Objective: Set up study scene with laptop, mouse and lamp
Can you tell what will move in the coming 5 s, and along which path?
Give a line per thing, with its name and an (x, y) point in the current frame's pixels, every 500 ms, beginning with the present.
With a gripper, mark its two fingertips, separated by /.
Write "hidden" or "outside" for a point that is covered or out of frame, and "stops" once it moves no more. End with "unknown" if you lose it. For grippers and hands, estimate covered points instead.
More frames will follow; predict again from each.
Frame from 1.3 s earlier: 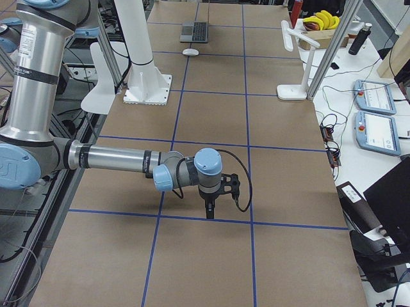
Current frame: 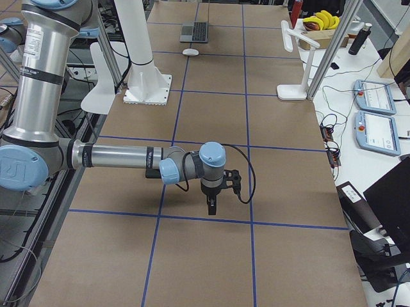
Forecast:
robot's left gripper: outside outside outside outside (204, 2)/(214, 5) (204, 5)/(214, 8) (203, 6)/(213, 8) (203, 6)/(213, 9) (204, 8)/(211, 10) (208, 10)/(209, 10) (209, 10)/(209, 10)
robot's right gripper: (210, 194)/(212, 214) (208, 185)/(210, 204) (204, 180)/(206, 199) (201, 178)/(202, 198) (200, 178)/(202, 197) (200, 178)/(202, 197) (200, 177)/(202, 197) (199, 178)/(201, 197) (199, 178)/(200, 198) stops

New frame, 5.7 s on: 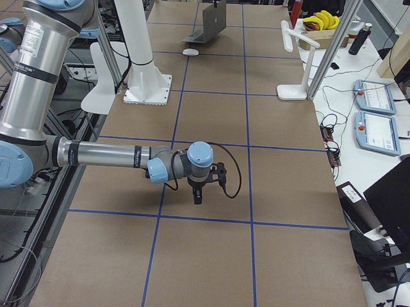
grey laptop: (208, 26) (216, 27) (224, 28) (228, 37) (230, 47) (234, 57) (243, 71) (247, 78) (249, 83) (251, 87) (254, 88)
robot's left gripper: (213, 9)/(214, 9) (222, 7)/(223, 7) (231, 4)/(232, 4) (237, 8)/(237, 8) (240, 15)/(241, 15) (249, 30)/(250, 30) (257, 40)/(258, 40) (263, 50)/(264, 50) (265, 59)/(266, 59) (269, 65)/(269, 65) (271, 66)/(272, 66)
robot's right gripper: (195, 181)/(197, 201) (194, 182)/(196, 202) (191, 184)/(192, 204) (190, 187)/(190, 207) (190, 188)/(191, 208) (190, 190)/(190, 209) (189, 191)/(189, 211) (189, 193)/(188, 213) stops

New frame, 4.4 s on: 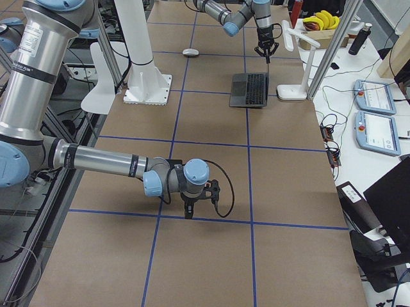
robot's left gripper: (268, 64)/(269, 64) (271, 66)/(272, 66) (271, 66)/(272, 66) (264, 64)/(271, 62) (250, 52)/(260, 48) (238, 41)/(247, 38) (236, 31)/(243, 30) (233, 23)/(237, 25) (228, 18)/(229, 22) (225, 17)/(226, 21) (224, 16)/(224, 20)
robot's right gripper: (188, 195)/(187, 215) (188, 195)/(187, 215) (188, 195)/(187, 215) (188, 195)/(188, 215) (188, 195)/(187, 215) (186, 195)/(186, 215) (185, 195)/(184, 215) (184, 195)/(183, 215) (183, 188)/(180, 208) (177, 178)/(175, 197) (169, 172)/(168, 190)

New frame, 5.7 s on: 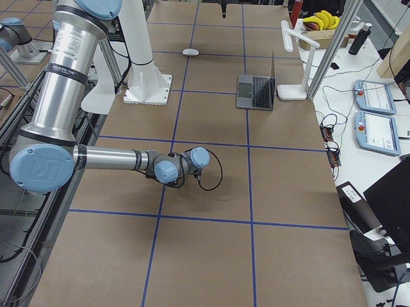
black mouse pad: (164, 169) (164, 169) (164, 167) (165, 163) (176, 157) (188, 150) (207, 141) (222, 132) (237, 123) (242, 122) (244, 125)
robot's right gripper: (166, 165)/(165, 183) (166, 162)/(166, 179) (168, 161)/(167, 176) (168, 165)/(168, 167) (174, 158)/(174, 158) (188, 151)/(188, 151) (206, 139)/(206, 139) (229, 127)/(229, 127) (239, 114)/(239, 114) (245, 110)/(245, 110) (249, 107)/(249, 107)

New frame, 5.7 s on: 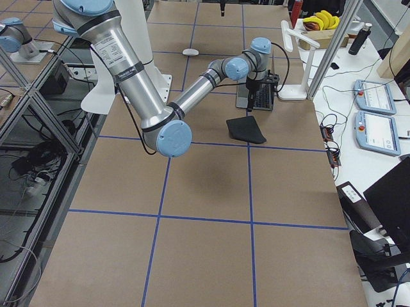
robot's left gripper: (222, 15)/(222, 18) (223, 15)/(224, 19) (221, 23)/(223, 26) (211, 33)/(213, 38) (202, 40)/(202, 47) (194, 47)/(193, 54) (190, 49)/(188, 56) (190, 49)/(188, 57) (190, 50)/(189, 57) stops
robot's right gripper: (251, 103)/(249, 112) (247, 113)/(247, 125) (237, 138)/(239, 151) (230, 160)/(235, 174) (225, 170)/(232, 185) (223, 173)/(230, 188) stops

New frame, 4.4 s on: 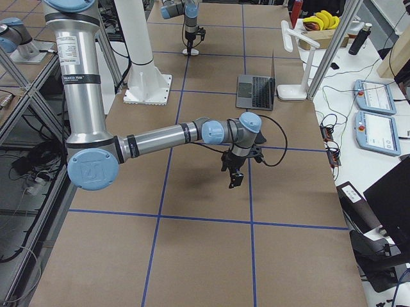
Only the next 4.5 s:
white computer mouse: (190, 52) (192, 52) (197, 54) (203, 57) (209, 62) (216, 75) (224, 86) (226, 94) (226, 102) (226, 109)
robot's left gripper: (190, 52)/(189, 57) (192, 52)/(191, 56) (200, 53)/(199, 57) (204, 56)/(203, 60) (208, 64)/(208, 68) (215, 74)/(216, 79) (223, 86)/(224, 90) (228, 97)/(230, 102) (228, 105)/(230, 110) (225, 109)/(227, 115)
robot's right gripper: (223, 173)/(231, 188) (224, 173)/(231, 188) (225, 179)/(232, 195) (215, 190)/(222, 209) (209, 196)/(215, 215) (211, 194)/(216, 213) (210, 195)/(216, 214) (211, 194)/(216, 213) (211, 191)/(218, 210) (210, 187)/(216, 206)

